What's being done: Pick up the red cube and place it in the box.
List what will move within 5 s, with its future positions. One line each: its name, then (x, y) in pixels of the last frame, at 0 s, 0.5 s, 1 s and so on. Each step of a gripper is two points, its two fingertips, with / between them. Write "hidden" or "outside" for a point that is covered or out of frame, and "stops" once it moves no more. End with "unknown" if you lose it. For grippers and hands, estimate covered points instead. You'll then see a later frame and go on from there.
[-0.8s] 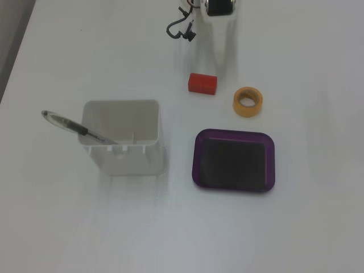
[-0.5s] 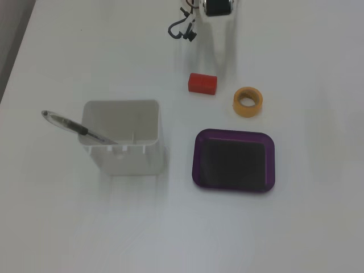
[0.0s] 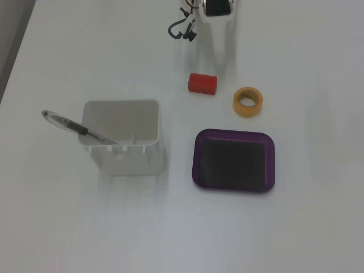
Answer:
red cube: (202, 84) (202, 84) (202, 84) (202, 84) (204, 80) (226, 73) (247, 76) (242, 122) (218, 137) (226, 138) (227, 148)
gripper: (218, 68)/(218, 68) (202, 57)/(202, 57) (201, 70)/(200, 79) (201, 76)/(200, 90) (195, 82)/(193, 92) (199, 80)/(199, 83) (234, 84)/(235, 85) (228, 133)/(228, 135) (204, 141)/(204, 144) (219, 141)/(220, 144) (219, 142)/(219, 149)

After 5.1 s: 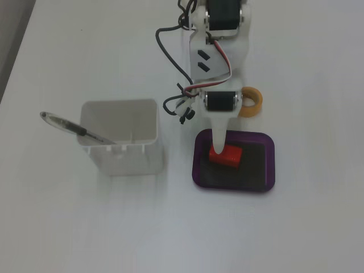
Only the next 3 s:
gripper: (218, 142)/(219, 150) (225, 99)/(226, 105) (221, 32)/(222, 33) (217, 56)/(218, 56) (215, 65)/(215, 66) stops

